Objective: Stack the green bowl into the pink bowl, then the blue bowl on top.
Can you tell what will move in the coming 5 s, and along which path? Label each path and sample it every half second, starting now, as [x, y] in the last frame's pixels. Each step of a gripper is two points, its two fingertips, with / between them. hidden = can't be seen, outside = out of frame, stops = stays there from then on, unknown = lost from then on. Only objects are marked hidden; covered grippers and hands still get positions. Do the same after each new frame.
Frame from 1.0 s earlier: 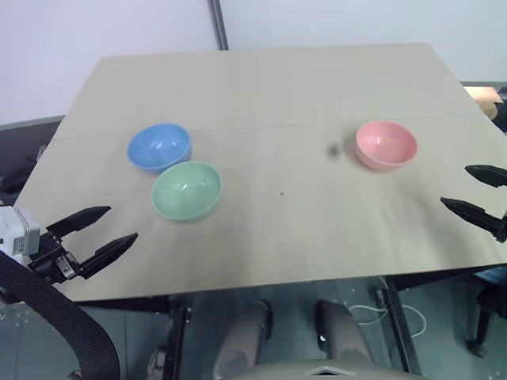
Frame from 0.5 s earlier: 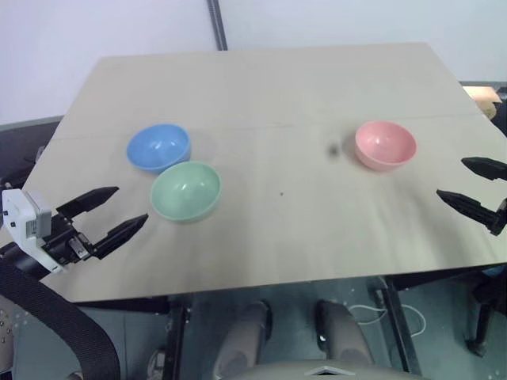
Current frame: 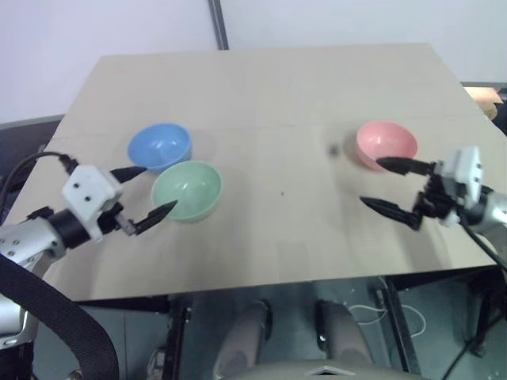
pink bowl: [386, 146] [375, 144] [362, 143] [349, 141] [302, 174] [290, 182] stops
green bowl: [186, 191] [186, 191] [186, 191] [186, 191] [186, 191] [186, 191] [200, 176] [223, 152] [246, 128] [307, 192] [295, 178]
left gripper: [147, 168]/[178, 200] [168, 164]/[192, 202] [174, 166]/[194, 206] [180, 167]/[196, 211] [170, 168]/[195, 202] [160, 179]/[186, 214] [177, 177]/[197, 207] [208, 169]/[223, 188] [238, 161]/[248, 169] [289, 160]/[276, 201] [161, 142]/[169, 171]
right gripper: [375, 161]/[359, 198] [365, 152]/[348, 180] [354, 154]/[339, 174] [342, 157]/[330, 167] [303, 182]/[294, 211] [309, 178]/[299, 215] [319, 169]/[307, 208] [326, 162]/[311, 204] [332, 155]/[314, 199] [359, 163]/[334, 203] [342, 152]/[322, 196]

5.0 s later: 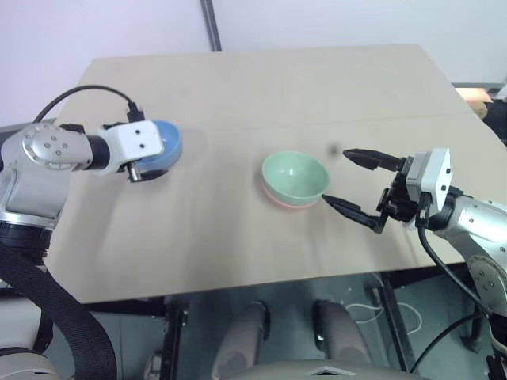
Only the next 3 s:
blue bowl: [151, 146] [155, 142] [180, 135] [282, 123] [287, 139] [290, 152] [294, 165]
left gripper: [161, 142]/[169, 171] [160, 152]/[164, 172] [190, 154]/[195, 163] [271, 154]/[279, 161] [250, 140]/[263, 157] [224, 120]/[243, 145] [197, 100]/[223, 133]
right gripper: [342, 152]/[322, 196] [337, 154]/[318, 197] [345, 158]/[324, 199] [372, 161]/[345, 199] [390, 171]/[363, 207] [392, 169]/[367, 203] [394, 166]/[370, 200]

